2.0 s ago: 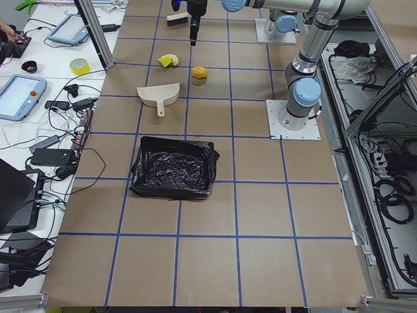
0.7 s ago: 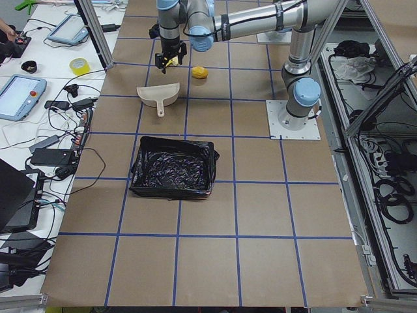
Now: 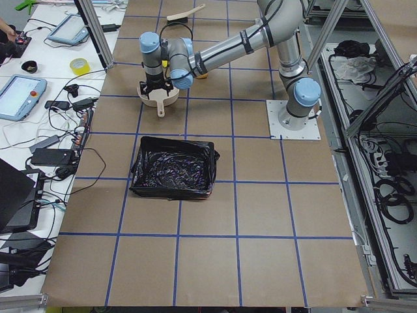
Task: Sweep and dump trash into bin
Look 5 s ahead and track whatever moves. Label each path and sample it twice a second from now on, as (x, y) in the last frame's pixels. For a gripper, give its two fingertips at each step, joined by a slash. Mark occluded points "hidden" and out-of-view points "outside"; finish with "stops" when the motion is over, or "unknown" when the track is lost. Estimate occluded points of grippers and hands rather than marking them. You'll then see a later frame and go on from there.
hand brush with black bristles: (183, 16) (183, 16) (183, 16) (183, 16) (183, 16) (183, 16) (182, 16) (181, 15) (180, 16) (178, 26) (177, 36)
robot's left gripper: (149, 100)/(167, 97) (149, 106)/(166, 104) (152, 108)/(168, 105) (154, 109)/(169, 106) (157, 109)/(168, 106) (162, 108)/(164, 108) (162, 108)/(163, 107) (162, 108)/(164, 107) (162, 108)/(164, 108) stops
robot's right gripper: outside (192, 4)/outside (196, 12)/(188, 5) (199, 11)/(191, 5) (201, 14)/(193, 8) (201, 13)/(195, 8) (201, 13)/(197, 10) (200, 13)/(198, 11) (198, 12)/(196, 10) (195, 22)/(194, 20) (195, 34)/(194, 32)

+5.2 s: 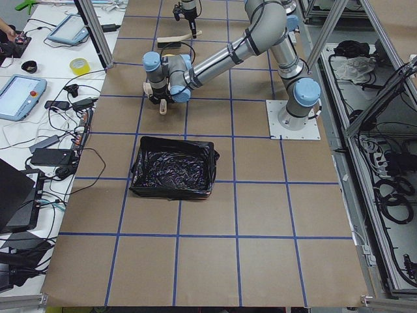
beige dustpan: (164, 93) (164, 93) (164, 93) (164, 93) (164, 93) (167, 92) (174, 91) (181, 90) (189, 90) (193, 91) (193, 92)
yellow sponge wedge: (165, 61) (166, 68) (167, 75) (167, 81) (167, 85) hidden hidden hidden (197, 84) stops
robot's left gripper: (165, 106)/(167, 106) (165, 106)/(167, 106) (165, 106)/(167, 106) (165, 106)/(167, 106) (165, 106)/(167, 106) (166, 105)/(167, 105) (172, 105)/(174, 105) (182, 103)/(184, 103) (191, 104)/(193, 104) (193, 104)/(195, 104) (194, 105)/(196, 105)
robot's right gripper: (195, 40)/(195, 37) (193, 49)/(193, 47) (192, 60)/(193, 57) (192, 72)/(193, 69) (191, 79)/(192, 77) (192, 77)/(193, 74) (193, 62)/(194, 59) (204, 56)/(205, 53) (218, 59)/(219, 56) (227, 64)/(228, 61) (228, 66)/(229, 63)

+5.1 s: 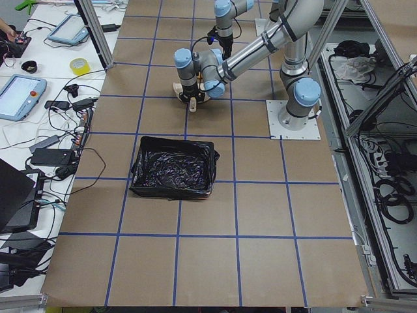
beige dustpan: (194, 92) (194, 92) (194, 92) (193, 92) (190, 93) (186, 94) (179, 96) (175, 111) (177, 137) (178, 162) (180, 168)
hand brush with black bristles: hidden hidden hidden hidden hidden (182, 18) (178, 7) (175, 0) (175, 2) (175, 6) (176, 9)
yellow sponge wedge: (199, 86) (199, 87) (198, 87) (198, 87) hidden hidden hidden hidden (174, 138) (181, 160) (179, 164)
orange-brown bread roll: (199, 72) (193, 77) (187, 81) (182, 84) (178, 86) (175, 87) (166, 90) (161, 105) (162, 130) (167, 155) (165, 161)
robot's left gripper: (194, 105)/(196, 105) (195, 106)/(197, 105) (195, 106)/(197, 106) (194, 105)/(196, 105) (194, 105)/(195, 105) (190, 108)/(192, 108) (183, 110)/(184, 109) (182, 123)/(184, 122) (189, 154)/(191, 152) (196, 174)/(198, 172) (203, 183)/(205, 181)
robot's right gripper: (228, 66)/(229, 63) (225, 71)/(227, 69) (219, 76)/(221, 74) (216, 80)/(218, 77) (215, 68)/(216, 65) (206, 34)/(207, 31) (196, 8)/(197, 6) outside outside (191, 5)/(192, 3) (193, 10)/(193, 8)

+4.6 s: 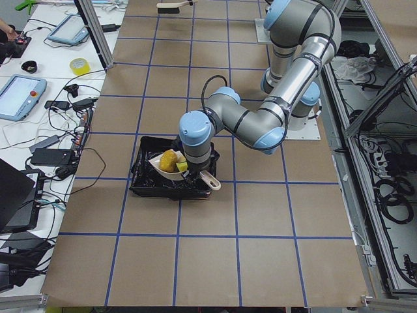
beige dustpan: (179, 168) (181, 168) (180, 166) (173, 159) (171, 134) (168, 109) (163, 89) (162, 91) (162, 92) (162, 94) (162, 96)
hand brush with black bristles: (175, 7) (176, 9) (176, 12) (177, 14) stops
yellow sponge wedge: (182, 166) (177, 164) (172, 167) (164, 182) stops
curved croissant piece: (180, 157) hidden hidden hidden (170, 162) stops
orange-brown bread roll: (168, 161) (164, 161) (160, 159) (157, 154) stops
robot's left gripper: (199, 177)/(201, 175) (201, 183)/(204, 182) (185, 176)/(188, 175) (175, 170)/(178, 169) (171, 152)/(174, 151) (165, 118)/(168, 118) (163, 104)/(164, 103) (162, 103)/(164, 102) (161, 106)/(163, 106) (160, 107)/(165, 106) (157, 103)/(164, 102)
robot's right gripper: (192, 7)/(192, 5) (193, 10)/(193, 8) (193, 12)/(193, 10) (194, 15)/(194, 12) (193, 15)/(193, 11) (190, 10)/(191, 2) outside outside outside outside outside

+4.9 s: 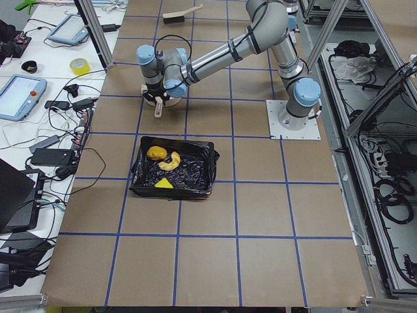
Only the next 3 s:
robot's left gripper: (157, 105)/(165, 104) (161, 84)/(169, 82) (173, 61)/(182, 53) (185, 50)/(192, 38) (191, 47)/(196, 34) stops

